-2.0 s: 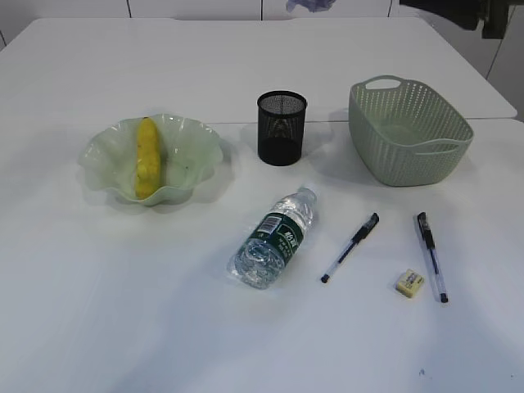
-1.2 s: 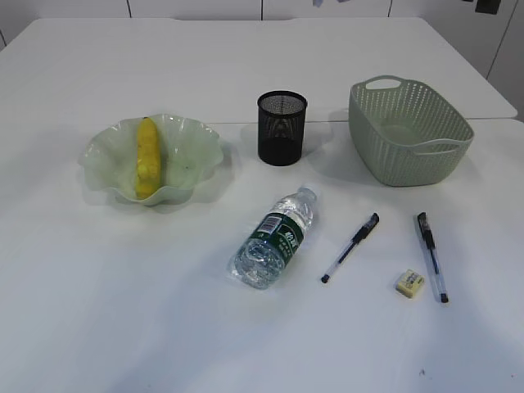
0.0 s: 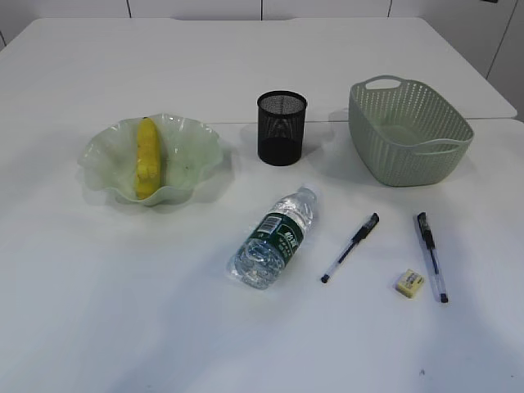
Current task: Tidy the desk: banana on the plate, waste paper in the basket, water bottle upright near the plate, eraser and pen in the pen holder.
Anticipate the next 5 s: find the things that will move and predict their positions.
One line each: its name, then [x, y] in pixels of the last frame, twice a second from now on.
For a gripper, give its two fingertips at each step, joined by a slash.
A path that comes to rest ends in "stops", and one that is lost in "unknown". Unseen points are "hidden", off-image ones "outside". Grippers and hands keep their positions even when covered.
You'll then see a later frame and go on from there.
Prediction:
crumpled waste paper: hidden hidden hidden hidden hidden hidden hidden [352, 0] [362, 0] [366, 0] [370, 0]

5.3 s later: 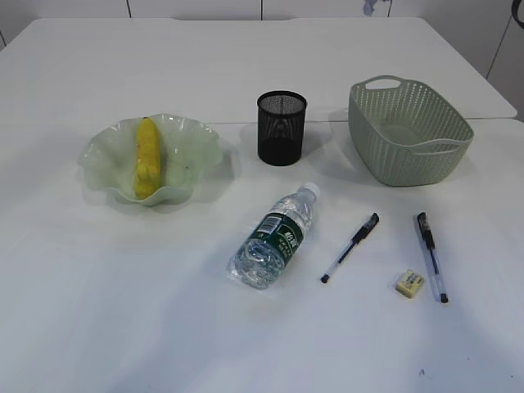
crumpled waste paper: [373, 0] [375, 0] [377, 0] [377, 2] [383, 1] [392, 1] [397, 6] [407, 9] [442, 6] [445, 21] [443, 59]
robot's right gripper: outside outside outside outside outside outside outside outside outside outside [433, 28]/[434, 28]

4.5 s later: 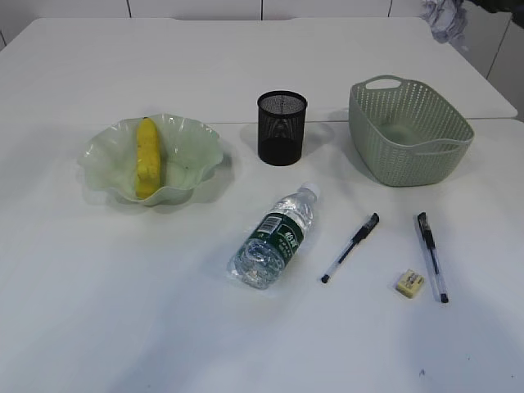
crumpled waste paper: [445, 21] [443, 60] [442, 90] [438, 92] [429, 99] [418, 112] [405, 130] [398, 142] stops
robot's right gripper: outside [432, 30]/[433, 30] [431, 66]/[432, 66] [426, 82]/[427, 82] [415, 76]/[416, 76] [408, 90]/[411, 90] [402, 86]/[416, 84] [389, 68]/[403, 68] [407, 26]/[422, 24] outside [501, 22]/[522, 24]

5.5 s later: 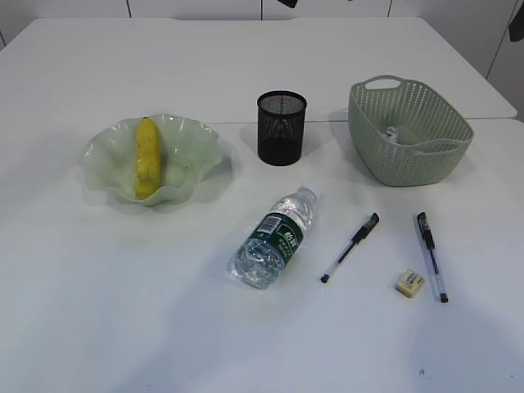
robot's left gripper: outside outside [271, 60]/[315, 60] [264, 75]/[307, 78] [268, 120]/[308, 125] [261, 122]/[299, 130] [265, 146]/[302, 154] [277, 164]/[314, 172] [271, 198]/[307, 208] [271, 198]/[307, 209] [270, 214]/[306, 225]
robot's right gripper: [512, 34]/outside [512, 46]/outside [513, 50]/outside stops

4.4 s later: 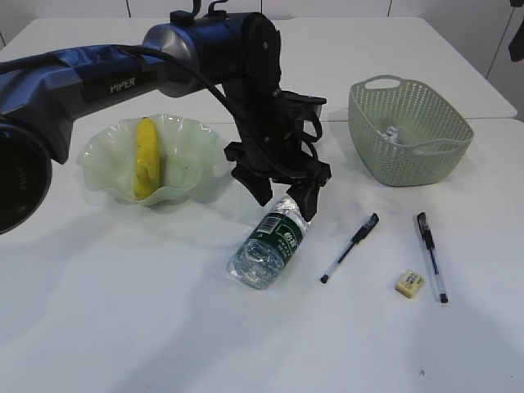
clear water bottle with green label: [274, 237] [276, 238] [277, 239] [281, 240] [285, 235] [291, 208] [297, 182] [296, 180] [298, 167] [296, 111] [284, 58]
robot's left gripper: [271, 197]/[307, 208] [270, 213]/[306, 224] [276, 212]/[312, 223] [278, 218]/[313, 229] [285, 226]/[315, 235] [295, 202]/[318, 209] [301, 169]/[323, 176] [300, 167]/[323, 174] [300, 159]/[323, 166] [300, 93]/[324, 100] [295, 36]/[321, 43]

